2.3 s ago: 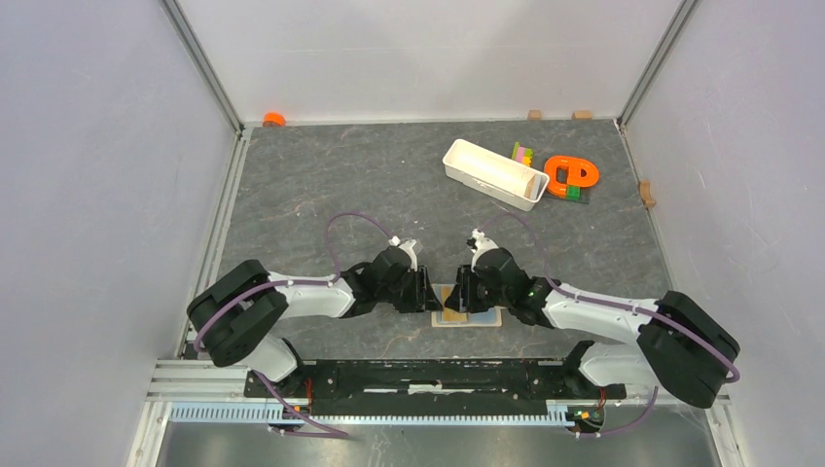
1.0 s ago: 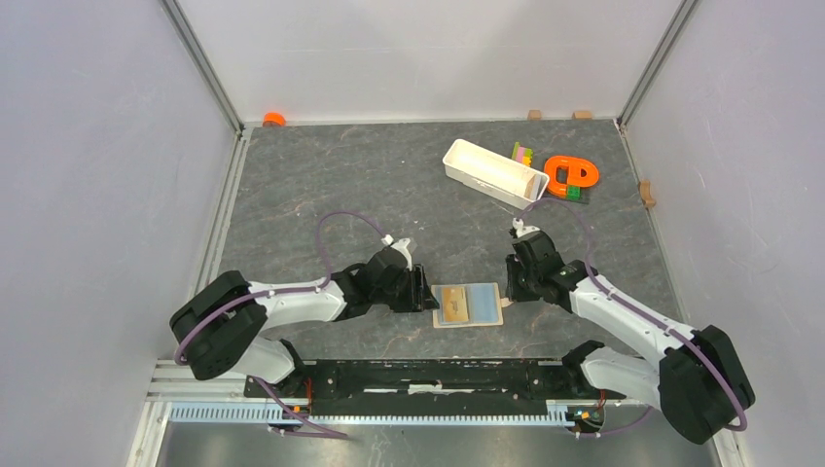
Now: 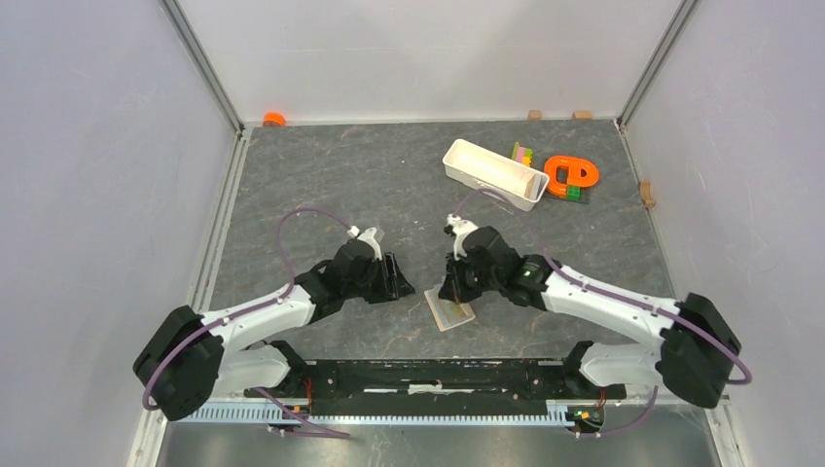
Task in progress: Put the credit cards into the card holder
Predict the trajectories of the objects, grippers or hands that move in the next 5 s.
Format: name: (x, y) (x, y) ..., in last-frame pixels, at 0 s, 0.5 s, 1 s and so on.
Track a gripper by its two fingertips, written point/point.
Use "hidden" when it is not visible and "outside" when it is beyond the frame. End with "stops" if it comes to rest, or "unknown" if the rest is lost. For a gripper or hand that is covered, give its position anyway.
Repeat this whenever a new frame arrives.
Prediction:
beige card holder: (450, 306) (447, 307) (445, 308) (442, 311) (439, 314) (436, 316) (434, 316) (430, 312) (465, 253) hidden (462, 283)
robot's left gripper: (399, 292)/(414, 290) (392, 296)/(408, 293) (405, 306)/(422, 303) (420, 305)/(438, 301) (415, 295)/(433, 292) (409, 311)/(425, 308) (410, 315)/(416, 313) (408, 315)/(417, 312) (379, 260)/(403, 254) (372, 273)/(395, 266) (376, 281)/(397, 276)
robot's right gripper: (441, 294)/(441, 294) (407, 316)/(422, 306) (460, 277)/(478, 272) (456, 307)/(467, 303) (444, 317)/(453, 312) (442, 306)/(457, 301) (444, 320)/(455, 317) (437, 318)/(437, 318) (468, 249)/(468, 249) (479, 272)/(486, 268) (462, 257)/(486, 246)

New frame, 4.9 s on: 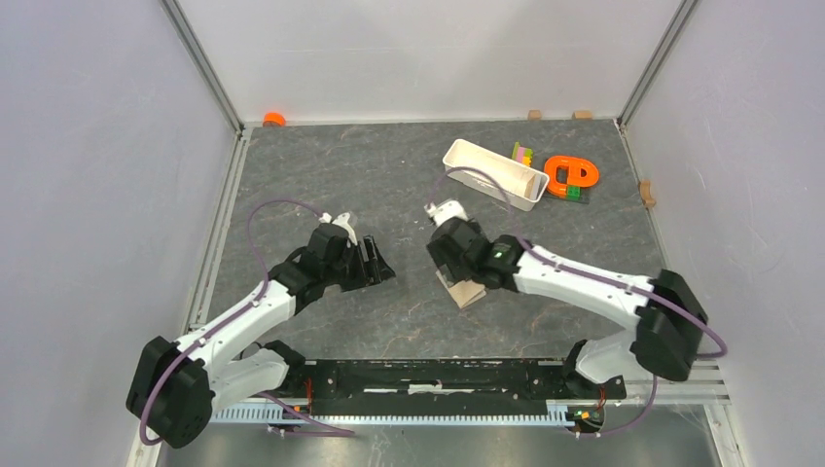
robot's left gripper: (372, 279)/(394, 274) (415, 296)/(435, 293) (437, 284)/(456, 279) (443, 278)/(461, 274) (444, 277)/(462, 276) stops
robot's right gripper: (451, 268)/(475, 254) (492, 268)/(501, 265) (486, 265)/(492, 264) (488, 264)/(490, 264) (489, 265)/(492, 264) (493, 265)/(493, 265) (484, 271)/(484, 271) (476, 273)/(476, 273) stops

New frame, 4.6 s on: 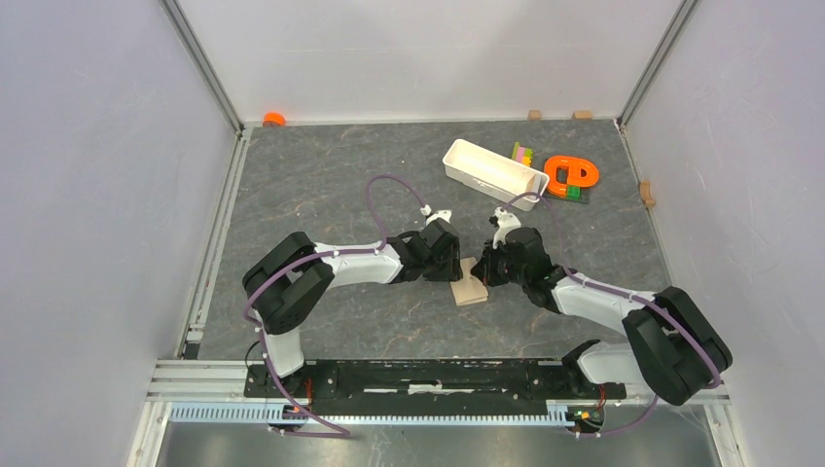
robot's left gripper: (449, 276)/(461, 276) (449, 276)/(461, 276) (449, 276)/(461, 276) (449, 276)/(461, 276) (449, 276)/(461, 276) (451, 277)/(462, 277) (452, 277)/(463, 277) (448, 277)/(459, 277) (435, 277)/(447, 276) (427, 277)/(439, 277) (418, 276)/(429, 275)
robot's right gripper: (472, 270)/(472, 270) (470, 271)/(470, 271) (470, 272)/(470, 272) (469, 272)/(469, 272) (467, 274)/(467, 274) (474, 281)/(474, 281) (477, 284)/(477, 284) stops

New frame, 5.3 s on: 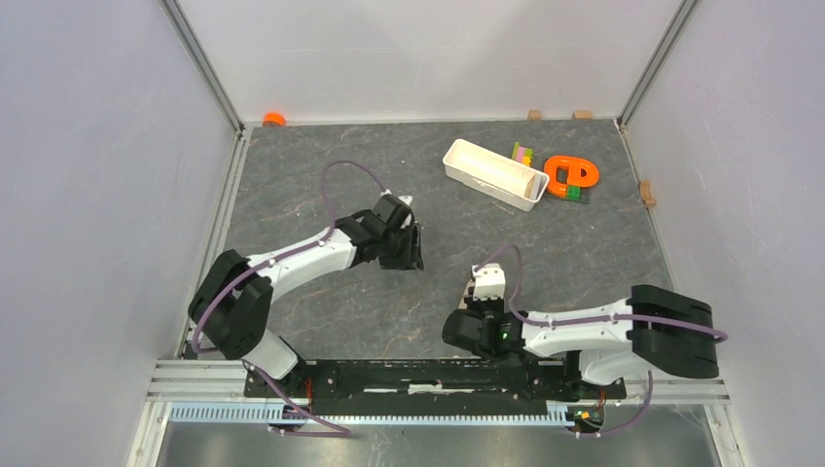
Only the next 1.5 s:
robot's left gripper: (407, 266)/(422, 266) (379, 245)/(406, 246) (324, 231)/(359, 229) (293, 231)/(330, 228)
robot's right gripper: (477, 299)/(480, 299) (469, 270)/(499, 265) (517, 258)/(553, 256) (550, 230)/(590, 231)

